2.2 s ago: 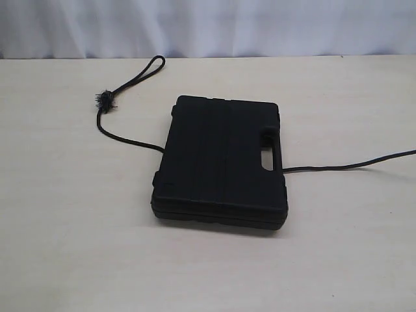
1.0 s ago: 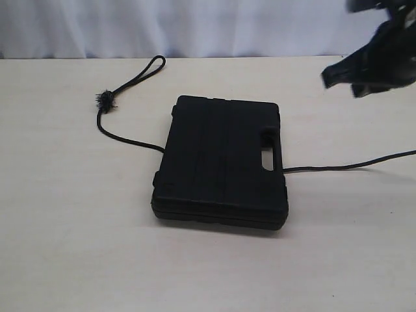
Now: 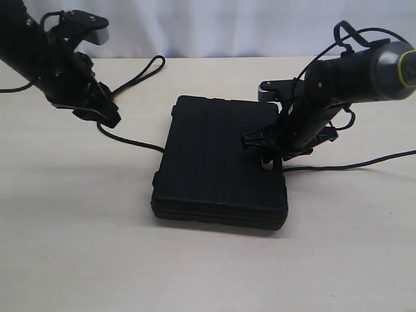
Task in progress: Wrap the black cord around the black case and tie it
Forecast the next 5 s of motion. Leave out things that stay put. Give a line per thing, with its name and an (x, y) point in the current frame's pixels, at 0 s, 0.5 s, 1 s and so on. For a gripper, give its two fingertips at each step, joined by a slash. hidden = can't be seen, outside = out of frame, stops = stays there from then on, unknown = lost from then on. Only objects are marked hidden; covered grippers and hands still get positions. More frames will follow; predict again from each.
black plastic case: (221, 162) (241, 146) (249, 136) (260, 130) (278, 123) (266, 128) (253, 132) (239, 135) stops
black cord with loop: (214, 138) (215, 138) (220, 138) (225, 138) (231, 137) stops
robot's left gripper: (101, 113)/(117, 123) (145, 142)/(160, 154) (176, 147)/(190, 159) (182, 124)/(195, 137) (192, 116)/(192, 116) (210, 123)/(210, 123) (205, 122)/(205, 122) (213, 122)/(213, 122) stops
robot's right gripper: (264, 158)/(285, 156) (271, 109)/(284, 109) (235, 73)/(250, 71) (224, 79)/(240, 74) (257, 60)/(274, 54) (241, 77)/(255, 69) (210, 97)/(238, 83) (219, 80)/(254, 60) (279, 122)/(307, 100) (291, 176)/(320, 139) (256, 239)/(284, 172)

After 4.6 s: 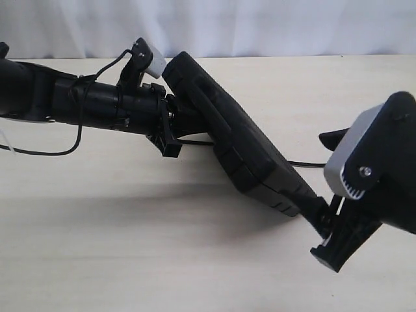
robot's right gripper: (285, 190)/(321, 140) (253, 247)/(280, 181) (275, 187)/(318, 138) (329, 145)/(353, 122) (304, 104)/(307, 101) outside (328, 71)/(331, 69) (358, 108)/(361, 106) (305, 189)/(310, 184) (252, 213)/(290, 162) (245, 203)/(279, 155)

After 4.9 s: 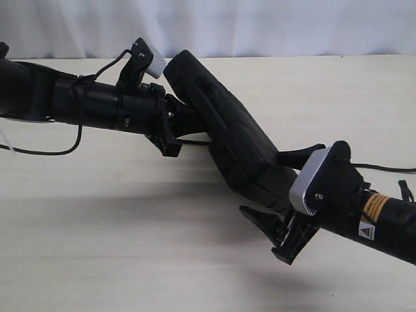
black plastic case: (238, 135) (238, 135) (244, 115) (245, 112) (245, 112) (245, 112) (245, 112) (246, 112) (247, 111) (254, 107) (254, 108)
black cord with loop: (231, 137) (231, 137) (231, 135) (231, 135) (231, 135) (231, 135) (231, 135) (228, 134) (225, 133) (233, 135) (243, 138)
robot's left gripper: (212, 123)/(212, 123) (212, 123)/(212, 123) (217, 129)/(217, 129) (118, 65)/(125, 68) (155, 70)/(158, 72) (121, 89)/(122, 90) (121, 86)/(141, 89) (132, 98)/(139, 99) (119, 92)/(123, 93) (145, 117)/(148, 120) (162, 139)/(164, 143)
robot's right gripper: (244, 207)/(278, 158) (246, 194)/(276, 152) (250, 169)/(280, 138) (254, 166)/(284, 137) (254, 165)/(285, 137) (254, 165)/(284, 136) (254, 165)/(284, 136) (254, 165)/(285, 136) (256, 164)/(287, 136) (265, 156)/(295, 133) (265, 155)/(296, 133)

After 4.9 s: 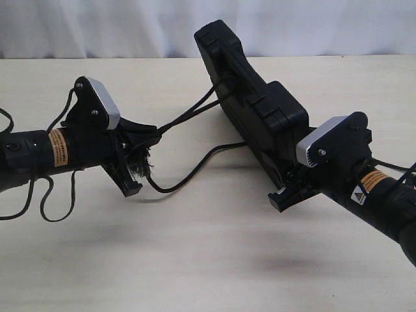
black plastic case: (254, 107) (253, 109) (241, 116) (237, 119) stops
black cord with loop: (240, 138) (254, 137) (263, 128) (263, 126) stops
robot's left gripper: (157, 136)/(159, 140) (182, 127)/(184, 130) (206, 113)/(209, 117) (207, 107)/(210, 111) stops
robot's right gripper: (265, 155)/(296, 133) (266, 156)/(296, 133) (258, 170)/(284, 141) (254, 183)/(286, 147) (279, 156)/(327, 128) (274, 65)/(316, 55) (254, 59)/(293, 57) (277, 53)/(315, 52) (265, 60)/(300, 64) (254, 56)/(283, 62) (267, 57)/(270, 58)

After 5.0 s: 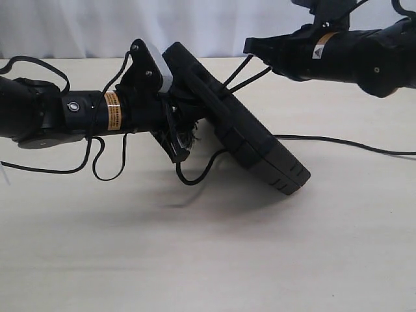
black plastic case: (235, 120) (210, 153) (205, 160) stops
black cord with loop: (261, 124) (255, 127) (255, 131) (252, 132) (247, 133) stops
robot's left gripper: (206, 105)/(210, 112) (163, 48)/(188, 71) (236, 69)/(255, 87) (254, 68)/(258, 72) (250, 74)/(252, 75) (239, 84)/(240, 85) (248, 90)/(249, 91) (252, 93)/(253, 94) (252, 93)/(253, 94) (252, 93)/(252, 94) (249, 96)/(249, 97)
robot's right gripper: (267, 57)/(270, 58) (273, 48)/(276, 48) (276, 59)/(279, 58) (280, 70)/(283, 70) (280, 96)/(283, 95) (257, 110)/(288, 99) (309, 94)/(344, 82) (389, 102)/outside (398, 124)/outside outside outside

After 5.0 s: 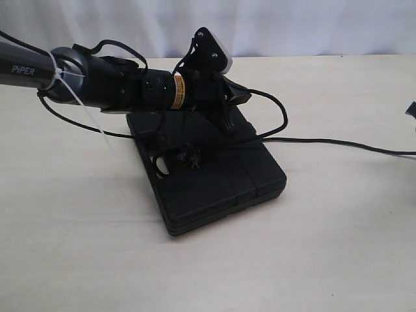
black cord with loop: (247, 136) (247, 136) (236, 131) (224, 126) (221, 127) (218, 127) (219, 129) (219, 129) (219, 128) stops
robot's left gripper: (249, 96)/(249, 97) (249, 96)/(249, 97) (245, 93)/(246, 94) (219, 75)/(220, 76) (226, 78)/(227, 79) (222, 83)/(223, 84) (226, 84)/(227, 85) (226, 85)/(227, 86) (223, 84)/(231, 92) (220, 71)/(237, 95) (214, 57)/(232, 81)
robot's right gripper: outside outside (376, 98)/(379, 98) (289, 103)/(290, 101) (265, 110)/(266, 107) (253, 105)/(254, 102) (269, 113)/(269, 110) (263, 110)/(263, 107) (253, 102)/(253, 98) (249, 101)/(249, 98) (245, 100)/(245, 97)

